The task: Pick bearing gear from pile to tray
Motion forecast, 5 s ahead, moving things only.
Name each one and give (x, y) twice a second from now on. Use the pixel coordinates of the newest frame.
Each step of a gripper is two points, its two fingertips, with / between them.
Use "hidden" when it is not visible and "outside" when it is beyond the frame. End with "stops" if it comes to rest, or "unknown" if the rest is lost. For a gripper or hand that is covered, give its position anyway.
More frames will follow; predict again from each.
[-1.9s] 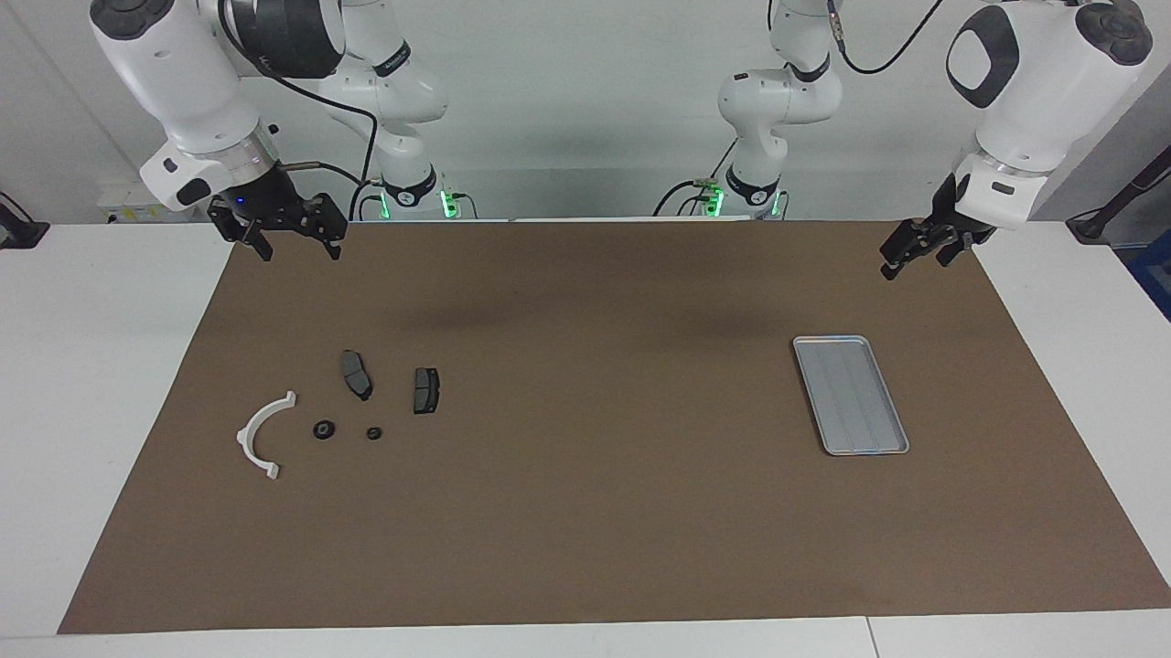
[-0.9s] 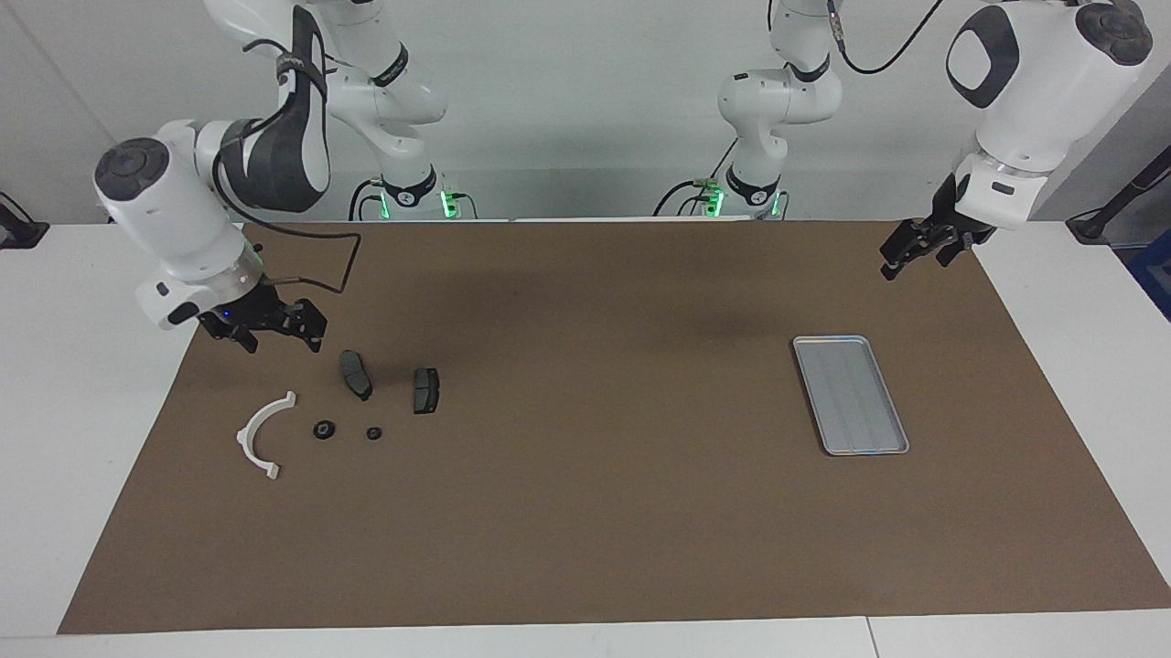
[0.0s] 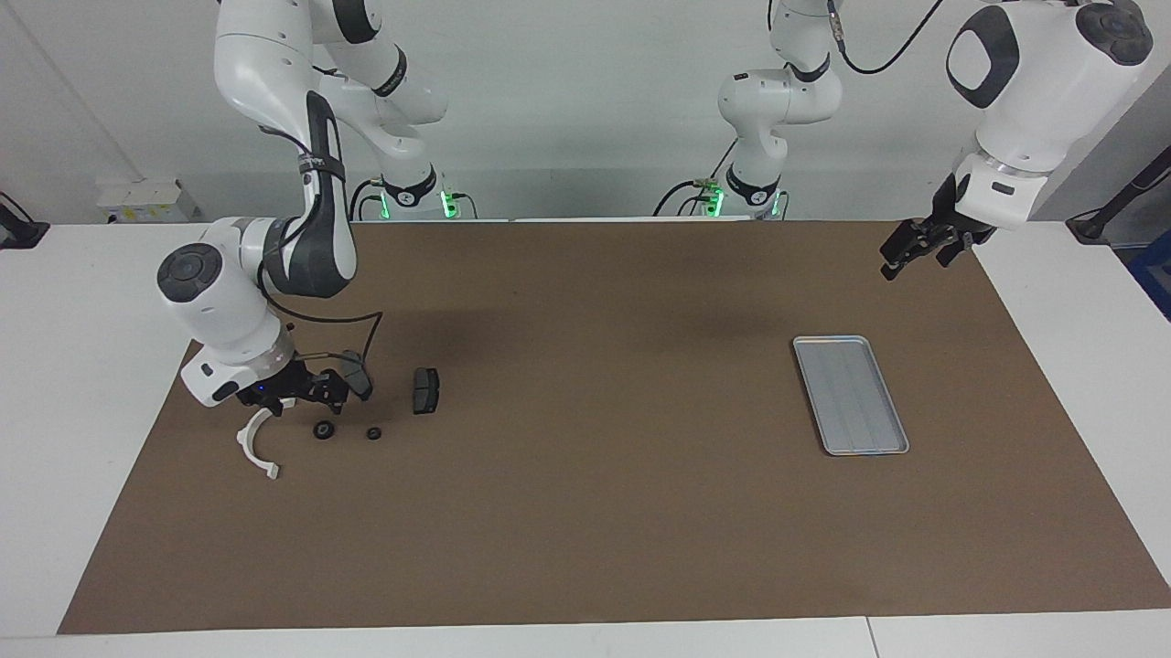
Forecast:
larger black bearing gear: (324, 430) (324, 430) (324, 430) (324, 430) (324, 430) (342, 410) (535, 358) (600, 369) (614, 382) (618, 391) (616, 395)
robot's right gripper: (281, 411)/(336, 410) (291, 427)/(344, 426) (293, 426)/(346, 423) (304, 424)/(345, 422) (317, 425)/(335, 424) (357, 393)/(377, 394) (542, 341)/(562, 344) (597, 367)/(615, 371) (615, 377)/(632, 380) (610, 388)/(627, 391) (609, 392)/(625, 395)

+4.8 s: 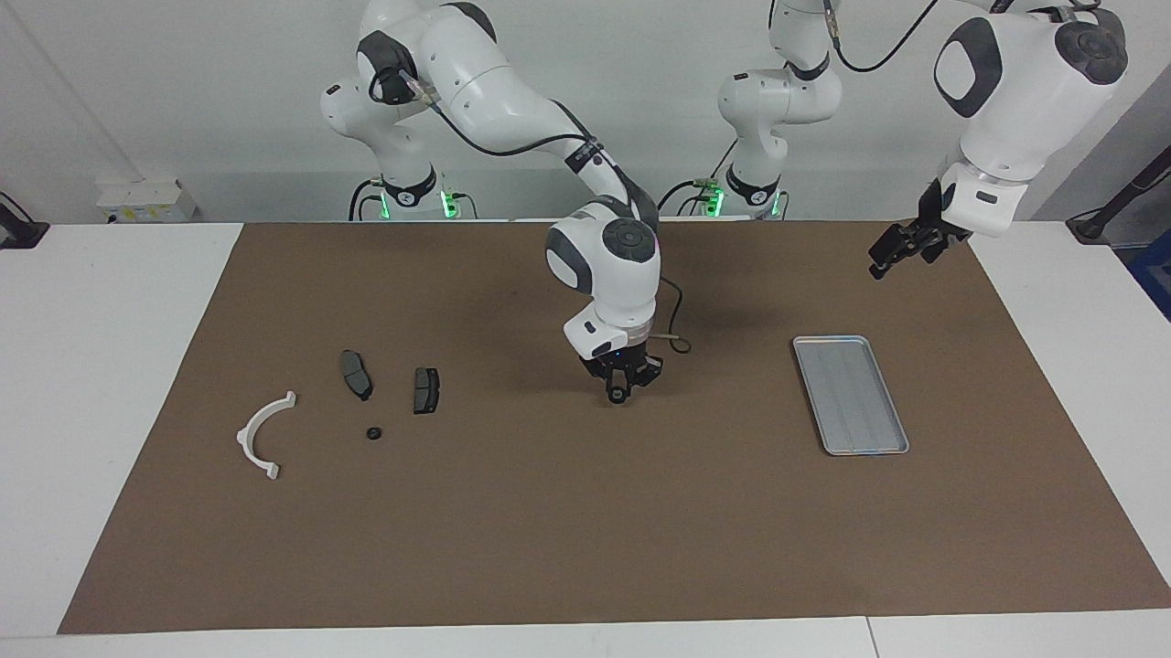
larger black bearing gear: (617, 395) (615, 397) (615, 397) (615, 397) (615, 397) hidden hidden (611, 398) (624, 394) (712, 364) (806, 341)
robot's left gripper: (880, 274)/(927, 258) (875, 276)/(922, 260) (846, 292)/(891, 274) (715, 347)/(758, 322) (615, 423)/(654, 394) (602, 413)/(640, 385) (599, 416)/(635, 388) (604, 413)/(628, 394) (613, 408)/(626, 398) (704, 379)/(718, 369) (826, 349)/(841, 344)
robot's right gripper: (610, 390)/(626, 394) (601, 389)/(628, 396) (543, 376)/(596, 387) (286, 378)/(351, 369) (295, 401)/(353, 390) (319, 415)/(374, 406) (347, 435)/(397, 427) (343, 436)/(392, 429) (347, 438)/(395, 430) (362, 437)/(389, 432) (374, 425)/(387, 424)

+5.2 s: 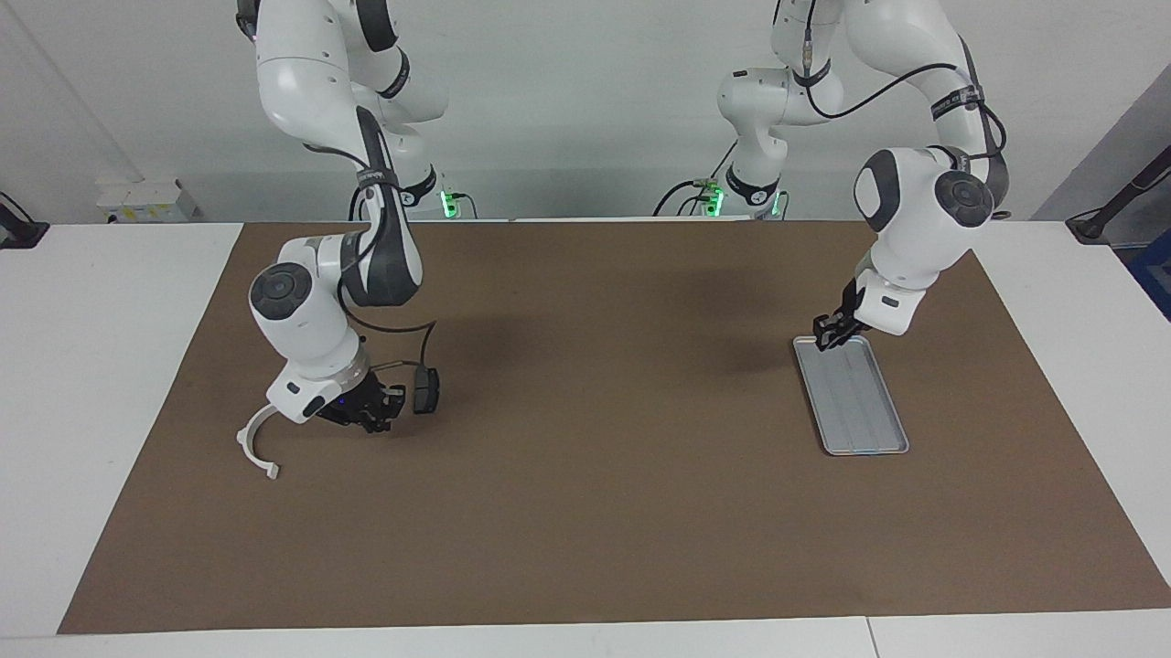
larger black bearing gear: (827, 338) (854, 348) (836, 360) stops
smaller black bearing gear: (377, 426) (558, 342) (612, 353) (616, 369) (610, 373) stops
robot's left gripper: (834, 354)/(850, 350) (852, 358)/(867, 354) (834, 369)/(849, 365) (827, 371)/(843, 367) (829, 370)/(844, 366) (831, 370)/(846, 366) (833, 373)/(855, 368) (786, 383)/(807, 371) (650, 392)/(670, 377) (615, 397)/(635, 383) (602, 387)/(621, 373)
robot's right gripper: (396, 401)/(410, 401) (554, 340)/(568, 342) (606, 355)/(619, 357) (609, 371)/(621, 372) (604, 375)/(616, 377) (565, 378)/(605, 382) (442, 393)/(498, 392) (299, 379)/(361, 374) (242, 290)/(306, 290) (209, 241)/(274, 244) (210, 218)/(277, 220)

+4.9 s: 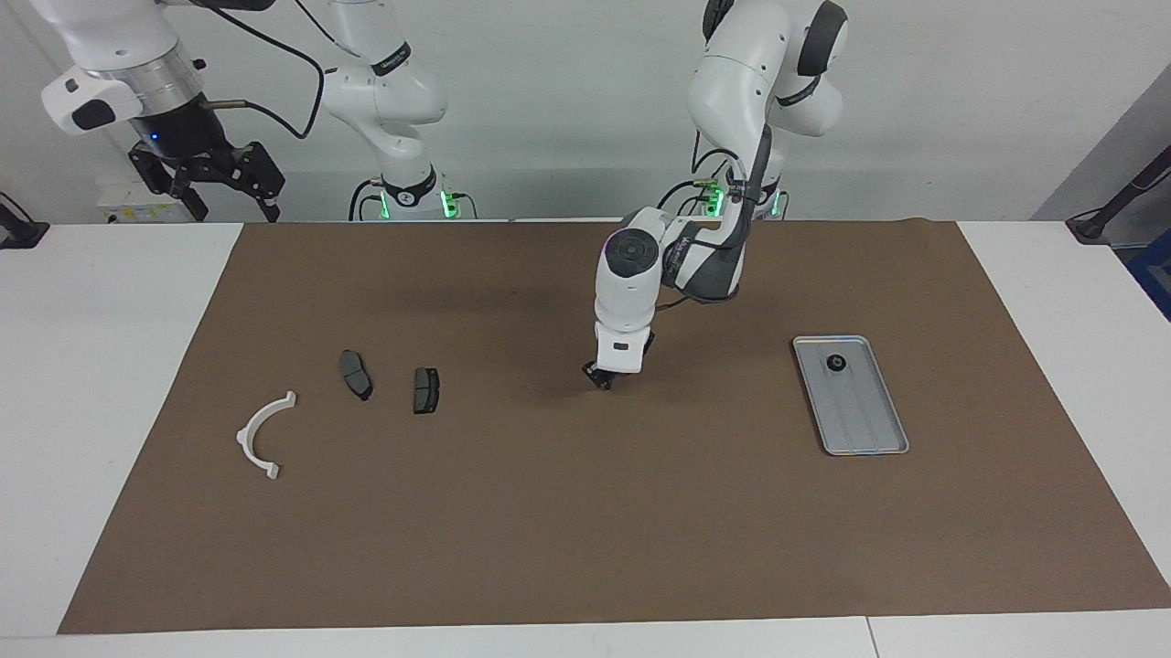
smaller black bearing gear: (608, 373) (605, 373) (610, 373) (677, 373) (830, 378) (858, 390) (858, 405) stops
robot's left gripper: (605, 388)/(624, 374) (601, 387)/(620, 373) (605, 380)/(614, 373) (675, 381)/(684, 374) (836, 388)/(846, 382) (856, 408)/(866, 404) (862, 419)/(872, 414) (853, 419)/(862, 415) (848, 421)/(869, 412) (870, 406)/(909, 387) (892, 331)/(934, 313)
robot's right gripper: (205, 216)/(272, 218) (243, 216)/(306, 216) (243, 210)/(307, 211) (230, 211)/(295, 215) stops

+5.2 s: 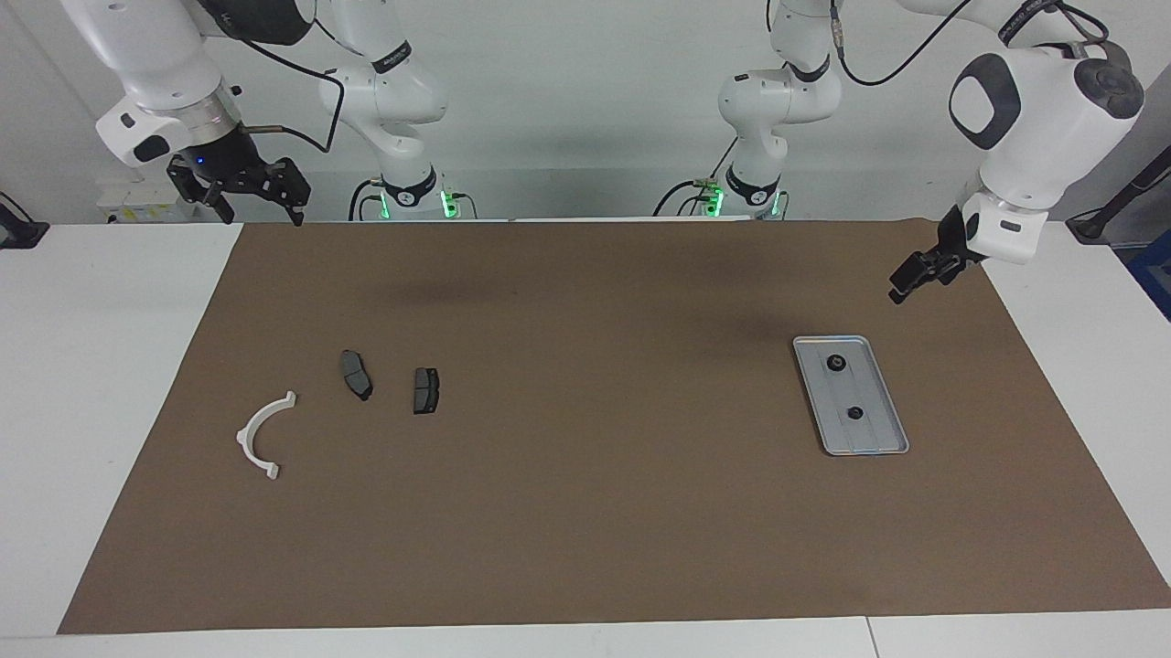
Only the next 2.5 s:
robot's left gripper: (899, 300)/(943, 282) (897, 283)/(942, 267) (911, 278)/(961, 267) (906, 270)/(959, 260) stops

